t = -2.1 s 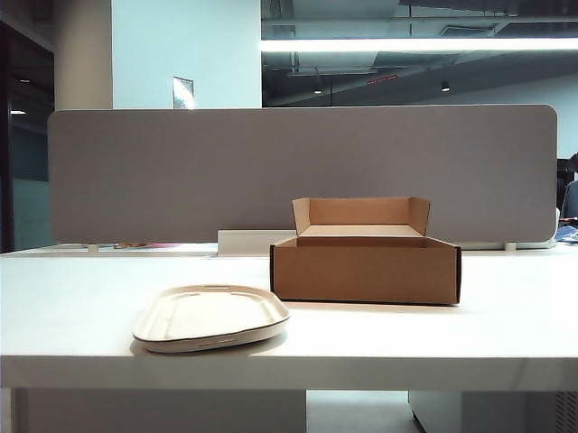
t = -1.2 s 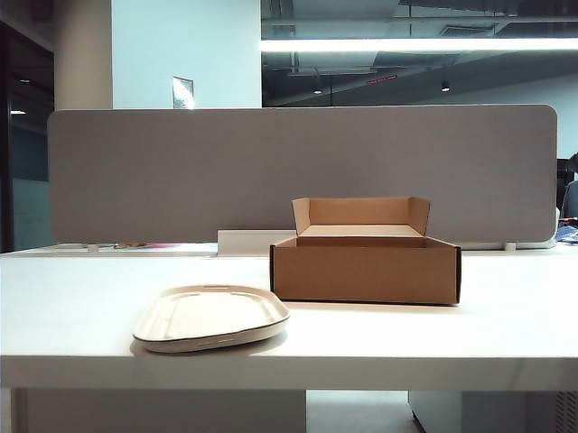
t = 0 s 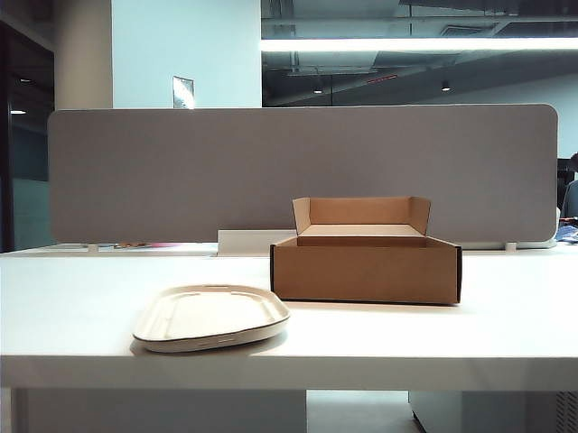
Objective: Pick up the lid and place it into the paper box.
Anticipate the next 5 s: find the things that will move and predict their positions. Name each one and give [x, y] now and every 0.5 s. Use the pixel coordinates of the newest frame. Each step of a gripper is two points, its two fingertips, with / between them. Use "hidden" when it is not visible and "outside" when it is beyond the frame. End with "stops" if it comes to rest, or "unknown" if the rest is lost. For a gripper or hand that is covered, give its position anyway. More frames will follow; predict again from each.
robot's right gripper: outside outside [468, 107]/[468, 108] [401, 174]/[401, 174] [333, 226]/[356, 253] [308, 247]/[338, 291] [258, 246]/[288, 284] [272, 279]/[310, 308] [271, 296]/[310, 324] [274, 295]/[302, 316] [273, 308]/[302, 328]

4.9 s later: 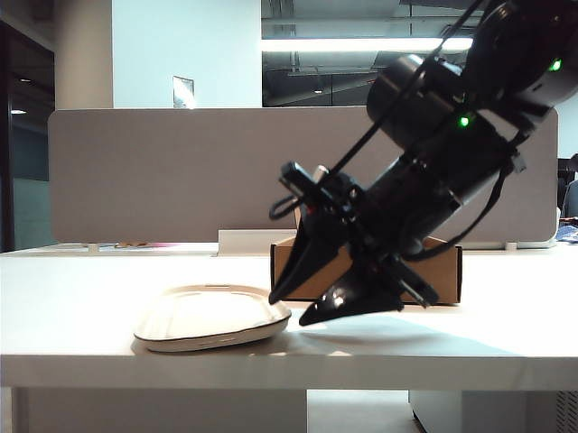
beige paper lid: [212, 318] [212, 318] [187, 310] [168, 249] [201, 192] [308, 178] [370, 234] [364, 256] stops
robot's right gripper: [273, 300]/[301, 321] [266, 305]/[292, 324] [268, 305]/[269, 305] [255, 274]/[255, 275] [247, 177]/[247, 177] [372, 177]/[373, 178] [428, 211]/[429, 211] [428, 188]/[459, 187] [552, 145]/[554, 145] outside outside

